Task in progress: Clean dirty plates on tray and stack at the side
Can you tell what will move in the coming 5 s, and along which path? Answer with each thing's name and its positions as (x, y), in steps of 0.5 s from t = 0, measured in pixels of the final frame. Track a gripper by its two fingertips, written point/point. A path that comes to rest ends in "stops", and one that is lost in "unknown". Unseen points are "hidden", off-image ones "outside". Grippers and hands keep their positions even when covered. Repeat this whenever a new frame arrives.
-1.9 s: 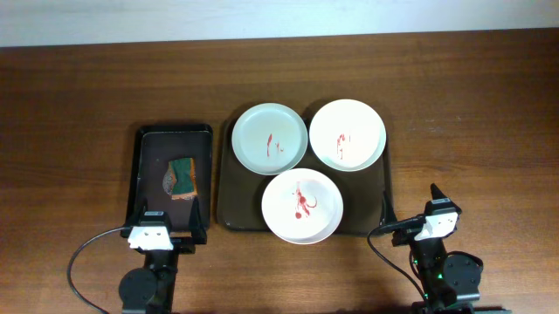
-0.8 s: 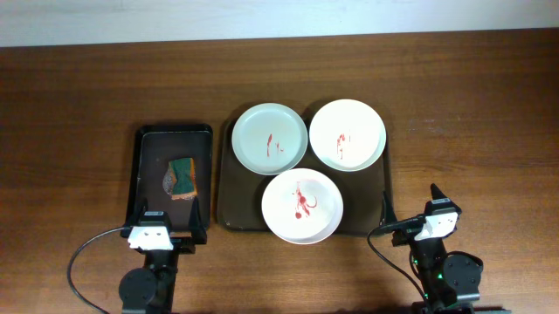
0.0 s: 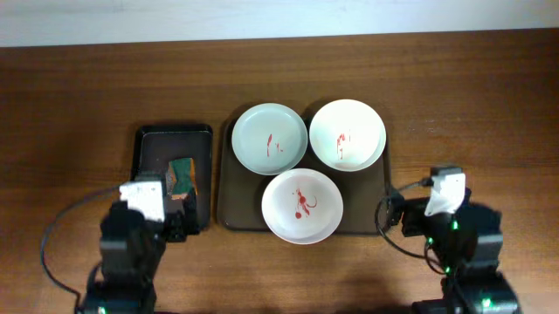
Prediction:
green and orange sponge: (183, 178) (183, 178) (183, 178) (183, 179) (184, 183) (185, 184) (186, 177) (189, 173) (192, 168) (197, 177) (202, 162)
robot's left gripper: (144, 194)/(193, 192) (147, 156)/(193, 153) (178, 177)/(193, 175) (180, 182)/(189, 180) (179, 169)/(179, 169) (185, 182)/(185, 182) (184, 178)/(184, 178) (185, 178)/(185, 178) (205, 171)/(205, 171) (196, 178)/(196, 178) (214, 175)/(214, 175)
robot's right gripper: (389, 185)/(435, 180) (374, 170)/(417, 164) (373, 170)/(416, 164) (373, 170)/(415, 164) (373, 170)/(415, 165) (347, 194)/(374, 191) (339, 202)/(344, 202) (334, 206)/(335, 206) stops

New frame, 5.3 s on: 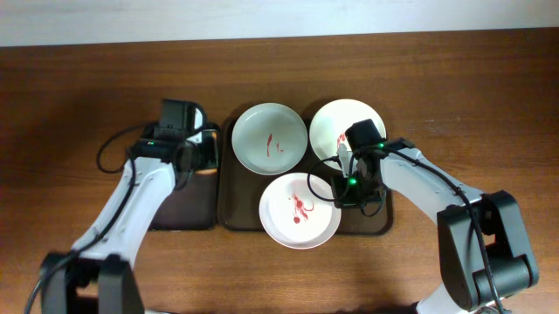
green and orange sponge: (205, 154) (273, 181) (304, 197) (308, 204) (296, 208) (301, 210) (297, 207) (304, 211) (305, 210) (250, 182) (188, 175)
pale pink plate: (300, 211) (300, 211) (300, 211) (299, 211) (297, 212) (300, 212) (298, 211) (300, 211) (299, 213) (307, 207) (328, 173)
robot's left gripper: (205, 156)/(205, 156) (279, 176)/(279, 176) (312, 204)/(312, 204) (310, 203)/(310, 203) (280, 210)/(280, 210) (302, 207)/(302, 207) (282, 197)/(282, 197) (303, 208)/(303, 208) (299, 215)/(299, 215) (248, 183)/(248, 183) (186, 174)/(186, 174)
robot's right gripper: (337, 205)/(337, 205) (337, 205)/(337, 205) (337, 205)/(337, 205) (337, 205)/(337, 205) (335, 206)/(335, 206) (336, 206)/(336, 206) (336, 206)/(336, 206) (336, 206)/(336, 206) (336, 207)/(336, 207) (346, 197)/(346, 197) (361, 154)/(361, 154)

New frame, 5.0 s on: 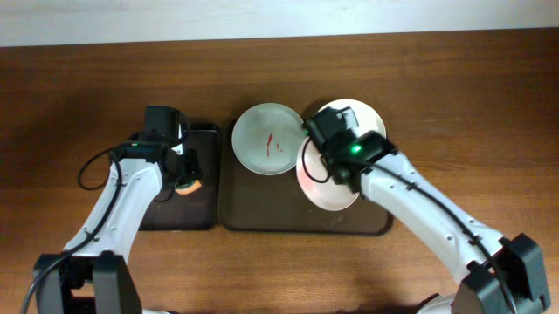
green and orange sponge: (188, 175) (188, 176) (189, 176) (190, 177) (190, 177) (190, 177) (190, 177) (190, 177) (200, 172) (246, 171) (287, 176)
pale pink plate: (328, 173) (361, 163) (394, 154) (428, 144) stops
pale blue plate: (270, 139) (270, 139) (270, 139) (270, 139) (270, 137) (269, 136) (263, 140) (263, 142) (271, 169) (275, 186) (275, 186)
robot's left gripper: (186, 174)/(186, 174) (188, 176)/(188, 176) (188, 177)/(188, 177) (188, 177)/(188, 177) (188, 177)/(188, 177) (188, 177)/(188, 177) (188, 177)/(188, 177) (188, 176)/(188, 176) (188, 176)/(188, 176) (258, 167)/(258, 167) (294, 182)/(294, 182)
robot's right gripper: (361, 154)/(361, 154) (344, 135)/(344, 135) (468, 141)/(469, 141) (445, 142)/(456, 151) (316, 148)/(331, 147) (303, 163)/(304, 163) (291, 150)/(305, 151) (293, 154)/(301, 155) (309, 181)/(309, 181) (312, 185)/(312, 185) (313, 185)/(313, 185)

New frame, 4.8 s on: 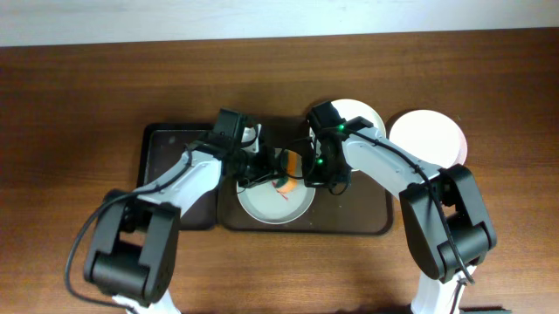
green and orange sponge: (286, 173) (281, 177) (270, 178) (276, 185) (252, 175) (216, 163) (194, 172) (189, 175) (191, 175) (195, 175) (195, 174)
pale blue plate: (275, 186) (276, 187) (276, 188) (276, 188) (276, 188) (286, 179) (312, 159) (317, 150) (316, 142) (367, 133) (442, 132)
robot's left gripper: (285, 173)/(285, 173) (286, 189)/(286, 189) (265, 178)/(265, 178) (291, 189)/(291, 189) (253, 185)/(253, 185) (198, 161)/(198, 161) (190, 171)/(190, 171) (185, 175)/(185, 175) (185, 174)/(185, 174) (198, 179)/(198, 179) (197, 170)/(197, 170)
robot's right gripper: (312, 185)/(313, 185) (313, 185)/(314, 185) (313, 185)/(313, 185) (313, 185)/(313, 185) (313, 185)/(313, 185) (311, 183)/(311, 183) (365, 144)/(365, 144) (341, 138)/(341, 138) (329, 140)/(329, 140) (408, 128)/(408, 128) (488, 147)/(488, 147)

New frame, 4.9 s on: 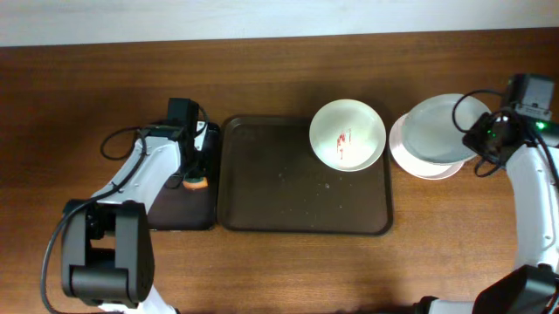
green and orange sponge: (196, 173) (194, 180) (197, 176) (197, 177) (197, 177) (197, 177) (197, 177) (193, 154) (187, 133) (175, 114) (174, 110)
pale blue plate: (445, 129) (428, 144) stops
cream plate: (348, 135) (348, 135) (348, 135) (348, 135) (334, 151) (305, 171) (300, 171) stops
robot's left gripper: (198, 171)/(198, 171) (197, 180)/(197, 180) (198, 180)/(199, 180) (198, 180)/(200, 180) (198, 180)/(200, 180) (198, 180)/(199, 180) (199, 180)/(199, 180) (191, 156)/(191, 156) (182, 142)/(182, 142) (170, 118)/(170, 118) (154, 108)/(154, 108)
robot's right gripper: (485, 145)/(485, 145) (458, 137)/(470, 145) (380, 145)/(398, 149) (372, 119)/(394, 121) (370, 146)/(370, 146) (313, 164)/(344, 172) (335, 170)/(336, 170) stops

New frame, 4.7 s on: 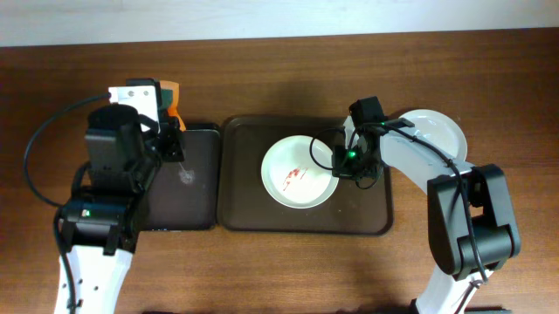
green and orange sponge: (170, 106) (176, 114) (182, 122) (210, 141) (252, 167) (279, 181) (256, 184) (279, 186) (255, 176) (227, 158) (202, 157)
cream plate: (300, 172) (300, 172) (300, 172) (291, 175) (278, 180) (277, 180) (275, 182) (276, 183) (276, 184) (297, 170) (325, 152)
robot's left gripper: (164, 113)/(164, 113) (150, 106)/(150, 106) (165, 114)/(165, 114) (193, 166)/(193, 166) (259, 165)/(259, 165) (286, 182)/(286, 182) (254, 174)/(254, 174) (282, 188)/(282, 188) (246, 181)/(246, 181) (214, 146)/(214, 146) (193, 168)/(193, 168)
robot's right gripper: (336, 174)/(336, 174) (336, 174)/(336, 174) (336, 174)/(336, 174) (336, 176)/(336, 176) (313, 178)/(313, 178) (314, 179)/(314, 179) (311, 180)/(311, 180) (312, 181)/(312, 181) (311, 181)/(311, 181) (331, 170)/(331, 170) (372, 132)/(372, 132)

